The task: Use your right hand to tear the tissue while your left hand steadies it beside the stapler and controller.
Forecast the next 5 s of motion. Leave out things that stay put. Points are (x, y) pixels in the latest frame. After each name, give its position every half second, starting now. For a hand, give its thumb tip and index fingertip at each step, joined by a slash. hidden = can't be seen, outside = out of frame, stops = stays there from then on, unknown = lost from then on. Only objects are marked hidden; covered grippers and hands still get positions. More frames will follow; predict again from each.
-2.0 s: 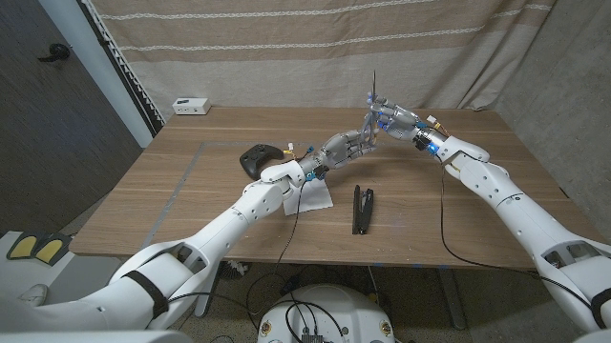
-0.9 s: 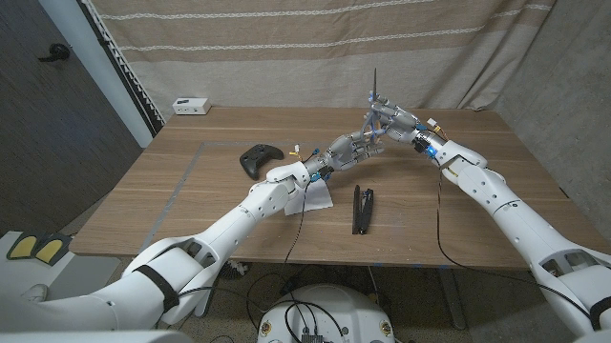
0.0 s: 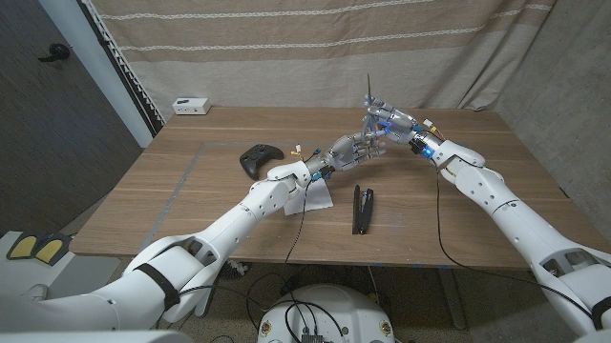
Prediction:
scissors with blue-grey handles: (369, 119) (368, 121) (367, 122) (367, 124) (366, 125) (365, 126) (365, 126) (366, 125) (365, 123) (359, 120) (350, 118)
left robot hand: (373, 132)/(384, 143) (374, 133)/(385, 144) (374, 133)/(385, 143) (373, 132)/(385, 142) (368, 131)/(378, 140) (367, 131)/(375, 141) (367, 131)/(375, 141) (366, 131)/(375, 141) (363, 130)/(373, 139) (356, 129)/(367, 136) (347, 127)/(360, 133)

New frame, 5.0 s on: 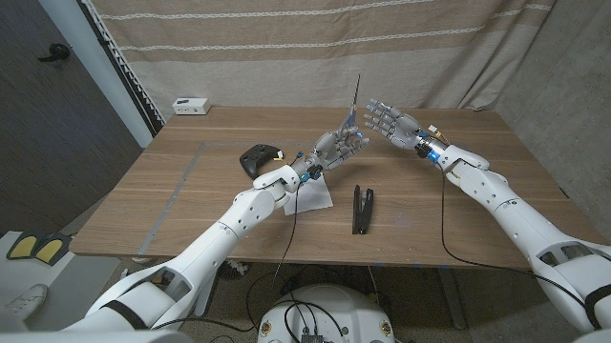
scissors with blue-grey handles: (350, 118) (341, 117) (333, 115) (329, 116) (320, 122) (312, 127) (303, 131) (293, 134) (283, 136) (274, 137) (266, 138)
left robot hand: (347, 127)/(360, 133) (338, 125)/(351, 133) (331, 124)/(344, 131) (326, 125)/(340, 133) (317, 130)/(331, 139) (309, 135)/(323, 145) (301, 134)/(314, 149) (292, 130)/(305, 151) (284, 127)/(295, 152) (277, 126)/(288, 152) (270, 126)/(281, 151)

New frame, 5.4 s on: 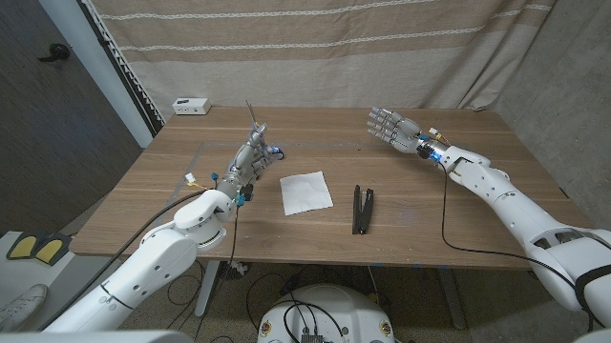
scissors with blue-grey handles: (259, 139) (259, 139) (258, 140) (256, 142) (255, 144) (254, 147) (252, 150) (250, 152) (248, 153) stops
left robot hand: (264, 126)/(276, 151) (264, 127)/(274, 152) (263, 129)/(272, 153) (262, 127)/(272, 155) (261, 129)/(271, 159) (261, 132)/(270, 164) (259, 133)/(269, 168) (257, 135)/(267, 170) (255, 136)/(265, 173) stops
right robot hand: (374, 109)/(369, 114) (376, 107)/(371, 113) (377, 106)/(372, 111) (376, 110)/(372, 116) (373, 116)/(369, 121) (371, 119)/(368, 125) (367, 123)/(364, 128) (361, 128)/(359, 130) (355, 134)/(352, 131) (349, 139)/(346, 132) (343, 144)/(341, 135)

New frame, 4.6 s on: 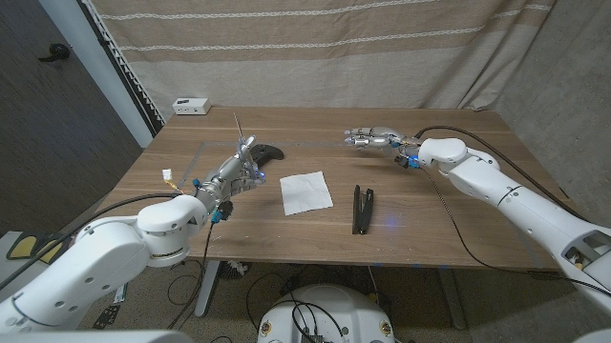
right robot hand: (347, 140)/(345, 132) (342, 144)/(340, 135) (337, 149)/(335, 139) (333, 152)/(332, 141) (332, 159)/(331, 150) (329, 162)/(328, 154) (325, 165)/(326, 156) (323, 168)/(324, 159) (322, 171)/(324, 162) (322, 175)/(324, 166) (322, 177)/(325, 167)

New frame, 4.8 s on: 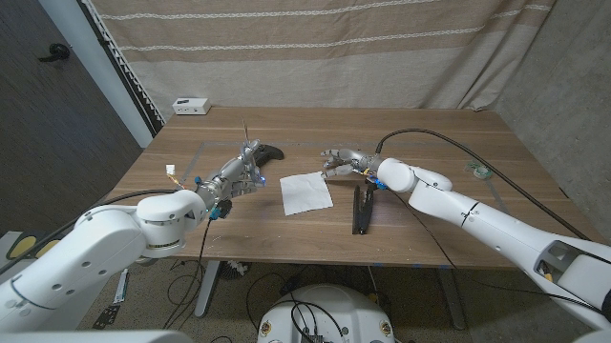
robot's right hand: (321, 170) (322, 171) (321, 172) (318, 174) (315, 178) (313, 180) (313, 181) (315, 185) (316, 187) (322, 190) (322, 191)

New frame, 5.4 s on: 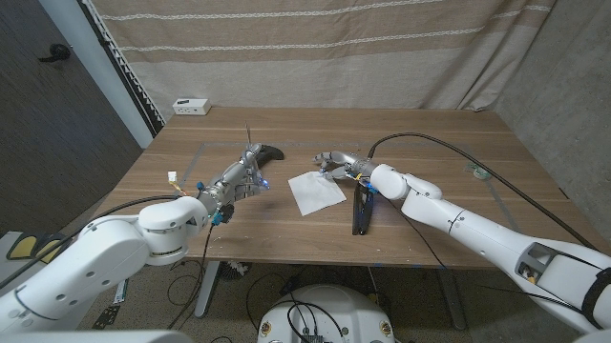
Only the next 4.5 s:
scissors with blue-grey handles: (253, 163) (257, 161) (258, 161) (259, 160) (263, 160) (266, 159) (278, 160) (288, 159) (293, 159) (298, 159)
white tissue: (316, 192) (322, 196) (320, 191) (316, 173) (320, 164) (325, 154) (326, 145) (323, 136) (324, 128) (324, 123)
left robot hand: (260, 145)/(266, 183) (263, 143)/(269, 181) (264, 143)/(271, 181) (264, 142)/(272, 180) (268, 141)/(276, 178) (272, 139)/(280, 176) (281, 139)/(290, 177) (289, 138)/(300, 175) (295, 138)/(305, 175) (300, 139)/(309, 175)
right robot hand: (327, 176)/(323, 171) (330, 179)/(327, 174) (331, 171)/(327, 167) (331, 152)/(327, 148) (334, 142)/(330, 138) (337, 132)/(333, 128) (340, 125)/(335, 119) (339, 118)/(334, 112) (341, 111)/(335, 105) (342, 107)/(336, 100)

